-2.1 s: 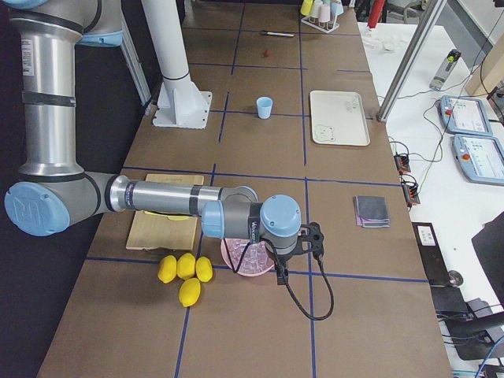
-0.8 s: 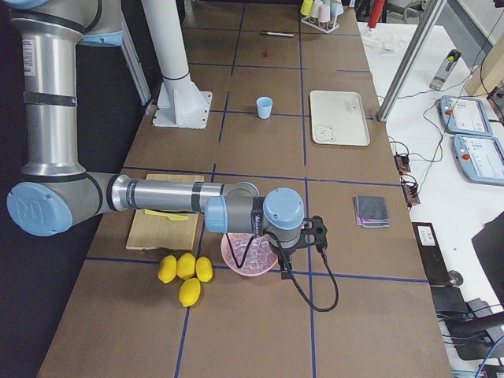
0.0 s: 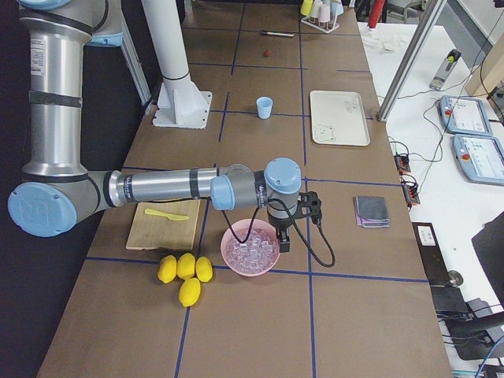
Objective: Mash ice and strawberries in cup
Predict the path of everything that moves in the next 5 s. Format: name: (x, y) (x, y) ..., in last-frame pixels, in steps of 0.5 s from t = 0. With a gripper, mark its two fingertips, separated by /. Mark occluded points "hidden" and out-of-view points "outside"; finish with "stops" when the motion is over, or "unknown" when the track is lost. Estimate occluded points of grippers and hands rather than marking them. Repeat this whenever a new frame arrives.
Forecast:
robot's right gripper: (279, 221)/(283, 248) (272, 219)/(277, 242) (267, 226)/(269, 244) (265, 229)/(265, 242) (262, 231)/(262, 243) (260, 233)/(260, 245) (259, 235)/(259, 247) (257, 235)/(258, 247) (256, 237)/(257, 248) (256, 236)/(256, 248) (257, 238)/(257, 244)

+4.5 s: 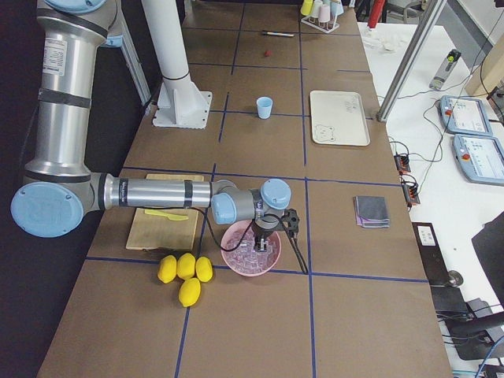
clear ice cube: (261, 250) (261, 249) (262, 245) (280, 203) (298, 160) (288, 128) (274, 102) (271, 101) (268, 100) stops
robot's right gripper: (256, 236)/(256, 248) (256, 238)/(257, 245) (262, 227)/(263, 234) (283, 191)/(285, 197) (296, 147)/(298, 152) (288, 109)/(288, 113) (270, 96)/(270, 100) (266, 92)/(266, 96) (266, 93)/(266, 96) (264, 96)/(264, 99) (264, 94)/(264, 100)

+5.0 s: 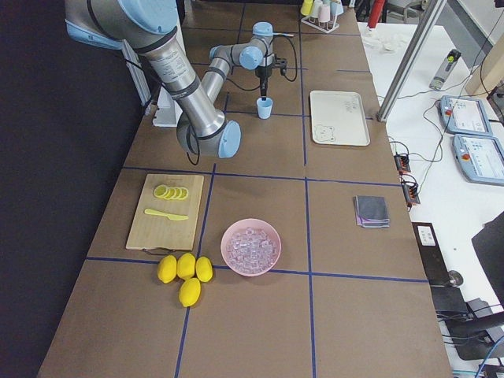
robot's right gripper: (264, 94)/(264, 100) (270, 87)/(269, 97) (285, 91)/(285, 106) (286, 127)/(285, 144) (274, 171)/(274, 192) (265, 204)/(267, 228) (260, 226)/(261, 249) (256, 235)/(257, 255) (253, 242)/(255, 260) (251, 247)/(253, 264) (253, 247)/(254, 262)

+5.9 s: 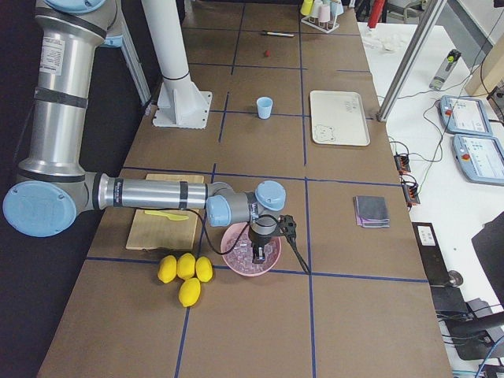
clear ice cube: (258, 261) (259, 260) (259, 258) (264, 243) (274, 211) (281, 159) (282, 123) (275, 110) (269, 96) stops
robot's right gripper: (254, 247)/(255, 261) (253, 247)/(255, 261) (254, 251)/(254, 257) (256, 243)/(257, 250) (272, 205)/(274, 211) (289, 152)/(290, 157) (278, 114)/(278, 119) (270, 96)/(270, 100) (268, 92)/(268, 95) (266, 93)/(266, 96) (265, 94)/(265, 98)

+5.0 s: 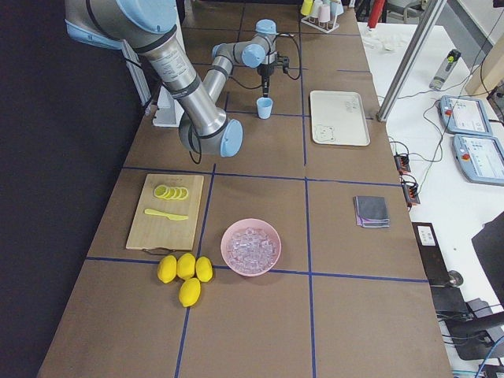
robot's right gripper: (265, 94)/(265, 98) (265, 89)/(265, 99) (273, 87)/(272, 101) (275, 105)/(274, 121) (268, 136)/(269, 153) (258, 182)/(260, 205) (250, 211)/(252, 235) (246, 222)/(249, 245) (245, 229)/(249, 251) (243, 235)/(246, 254) (242, 238)/(244, 256)

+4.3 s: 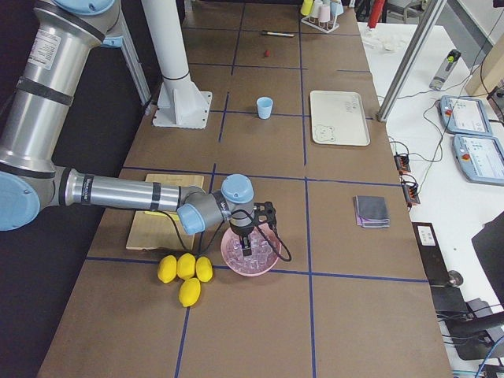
clear ice cube: (243, 258) (243, 258) (243, 258) (243, 257) (242, 254) (242, 252) (262, 216) (282, 178) (279, 133) (276, 103) (271, 101)
robot's right gripper: (244, 233)/(247, 253) (242, 237)/(245, 256) (241, 240)/(244, 256) (241, 242)/(243, 256) (240, 243)/(241, 251) (241, 242)/(242, 247) (251, 224)/(252, 230) (279, 174)/(280, 179) (283, 119)/(283, 124) (272, 95)/(272, 98) (269, 94)/(269, 97)

